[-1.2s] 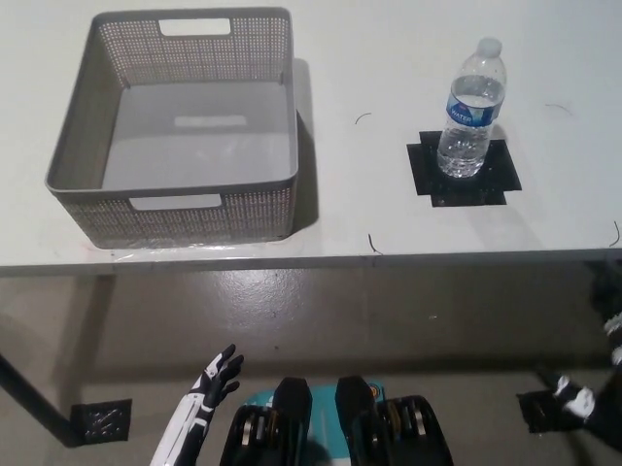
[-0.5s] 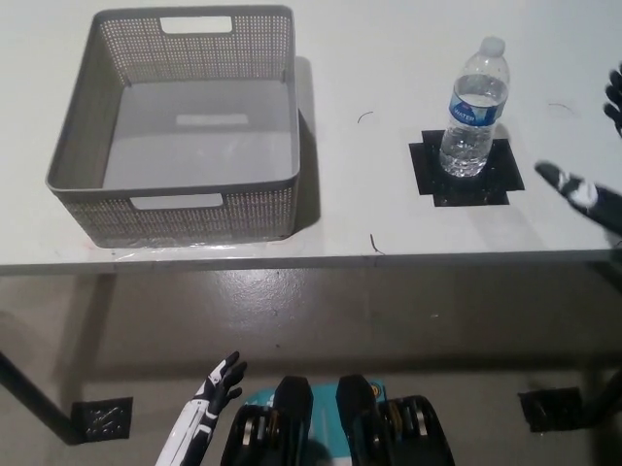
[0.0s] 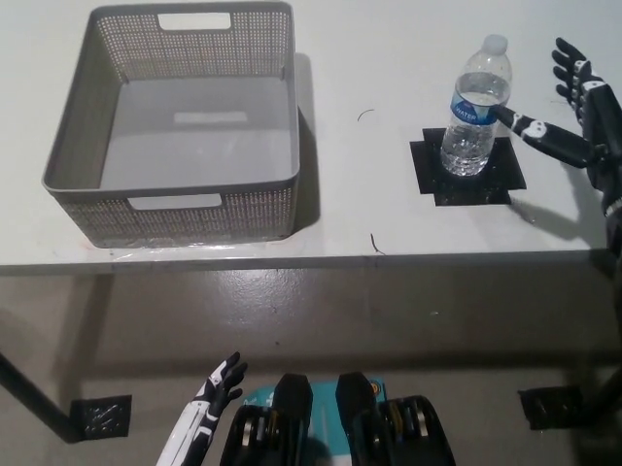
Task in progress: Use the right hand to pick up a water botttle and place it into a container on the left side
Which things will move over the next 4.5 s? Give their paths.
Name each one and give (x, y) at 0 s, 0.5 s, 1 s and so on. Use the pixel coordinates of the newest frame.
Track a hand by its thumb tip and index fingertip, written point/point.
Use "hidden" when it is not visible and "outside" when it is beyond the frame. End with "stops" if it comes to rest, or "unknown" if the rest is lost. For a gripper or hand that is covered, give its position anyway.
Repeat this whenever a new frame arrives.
clear water bottle with blue label: (475, 110) (475, 110) (475, 110) (471, 101) (459, 62) (310, 10) (243, 65) (250, 124) (252, 132) (252, 132)
left robot hand: (241, 391)/(238, 353) (242, 390)/(239, 351) (245, 385)/(243, 348) (250, 375)/(247, 338) (249, 372)/(246, 335) (250, 376)/(249, 339) (257, 381)/(257, 343) (265, 385)/(266, 347) (267, 389)/(268, 352) (265, 390)/(267, 353)
right robot hand: (493, 109)/(558, 40) (468, 96)/(524, 53) (439, 75)/(503, 46) (453, 63)/(467, 54) (466, 47)/(491, 30) outside outside (205, 117)/(232, 49) (213, 124)/(260, 29) (236, 85)/(306, 0)

